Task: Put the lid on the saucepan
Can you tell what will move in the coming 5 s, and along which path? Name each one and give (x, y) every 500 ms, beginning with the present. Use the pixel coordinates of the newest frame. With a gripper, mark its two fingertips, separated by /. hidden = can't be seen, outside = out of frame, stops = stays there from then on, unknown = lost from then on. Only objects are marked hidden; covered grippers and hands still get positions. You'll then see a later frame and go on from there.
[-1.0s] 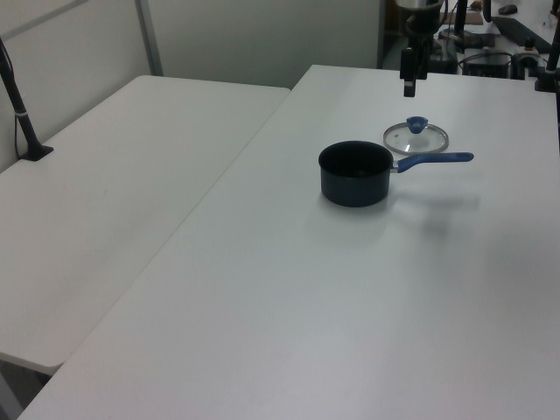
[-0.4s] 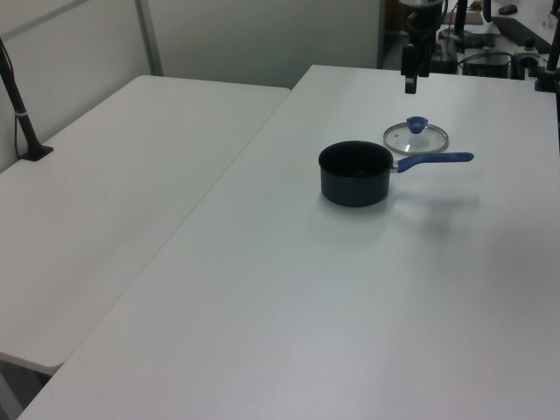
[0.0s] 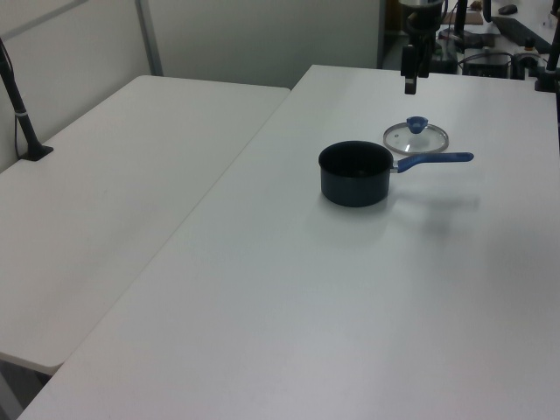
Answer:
glass lid with blue knob: (416, 137) (416, 137) (416, 137) (416, 137) (415, 137) (415, 137) (415, 137) (415, 137) (414, 138) (412, 127) (400, 113)
gripper: (423, 79)/(410, 95) (421, 80)/(409, 96) (420, 83)/(408, 98) (432, 90)/(421, 106) (425, 109)/(416, 126) (422, 110)/(413, 127) (419, 113)/(410, 130) (416, 120)/(407, 136) (415, 124)/(409, 136) (418, 110)/(411, 122) (406, 94)/(396, 105)

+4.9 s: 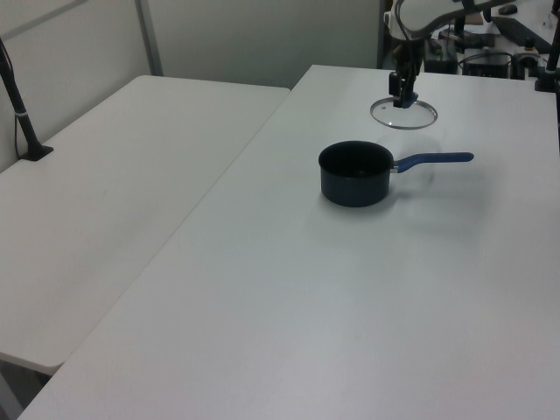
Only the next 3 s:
glass lid with blue knob: (404, 112) (382, 118) (371, 135) (364, 148) (360, 154) (356, 156) (355, 157)
gripper: (408, 97)/(399, 108) (387, 103)/(375, 113) (374, 118)/(362, 129) (368, 132)/(357, 146) (363, 137)/(352, 151) (358, 140)/(346, 153) (361, 131)/(344, 151)

